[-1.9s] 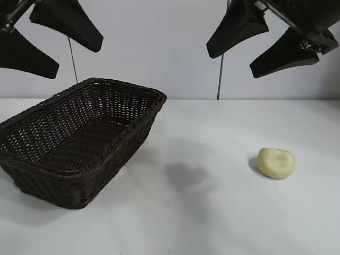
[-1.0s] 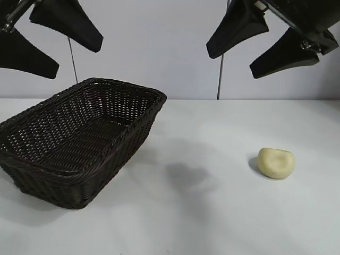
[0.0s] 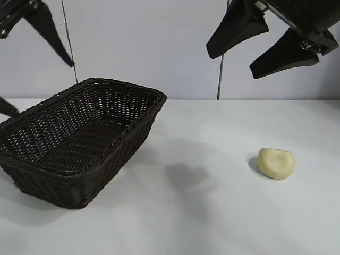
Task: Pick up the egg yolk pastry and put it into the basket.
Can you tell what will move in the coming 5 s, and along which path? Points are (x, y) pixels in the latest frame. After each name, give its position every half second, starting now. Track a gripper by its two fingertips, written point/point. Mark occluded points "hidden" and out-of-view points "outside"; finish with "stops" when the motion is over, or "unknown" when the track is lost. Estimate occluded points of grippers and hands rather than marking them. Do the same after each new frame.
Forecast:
dark wicker basket: (80, 141) (80, 141) (80, 141) (82, 140) (87, 138) (94, 137) (102, 141) (109, 139) (116, 148) (118, 154) (117, 162)
left gripper: (72, 65)/(16, 114) (48, 103)/(1, 135) (53, 132)/(0, 157) (55, 154)/(18, 171) (48, 160)/(21, 173) (35, 154)/(12, 164) (25, 151)/(5, 159) (25, 137)/(7, 144) (42, 142)/(25, 148) (51, 150)/(33, 154) (68, 142)/(22, 150)

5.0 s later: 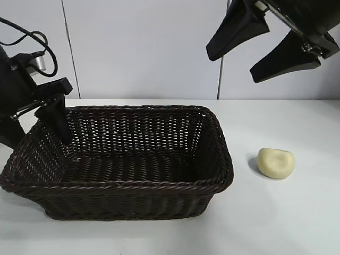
left gripper: (68, 142)/(22, 150) (32, 124)/(10, 133) (4, 110)/(0, 120) outside outside outside outside outside outside outside outside
right gripper: (210, 56)/(253, 78) (210, 55)/(254, 78) (210, 56)/(254, 78) (210, 57)/(254, 79) (210, 60)/(254, 83) (210, 62)/(254, 84) (210, 62)/(254, 85) (211, 63)/(255, 86) (217, 69)/(263, 92) (251, 79)/(300, 98) (294, 97)/(337, 116)

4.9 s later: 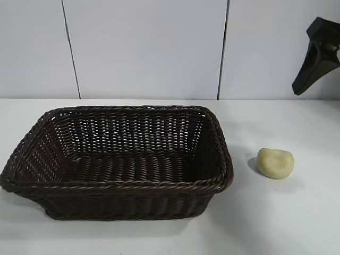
pale yellow egg yolk pastry: (276, 163) (276, 163) (276, 163) (275, 162) (272, 143) (268, 104) (190, 89) (117, 99) (107, 132) (111, 161) (112, 167)
right gripper: (296, 93)/(339, 112) (278, 121)/(321, 139) (262, 145)/(304, 164) (268, 152)/(293, 160) (272, 136)/(288, 135) (266, 96)/(283, 94) (189, 82)/(205, 80) (117, 93)/(133, 92) (106, 127)/(121, 125) (93, 125)/(130, 134) (143, 99)/(187, 107)

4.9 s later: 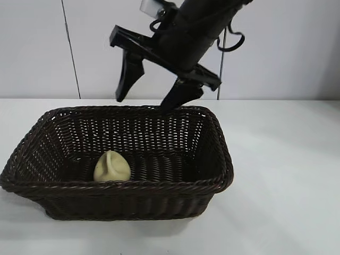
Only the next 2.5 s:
right gripper: (119, 100)/(163, 109) (219, 96)/(262, 99) (302, 92)/(339, 91) (318, 90)/(339, 89) outside outside

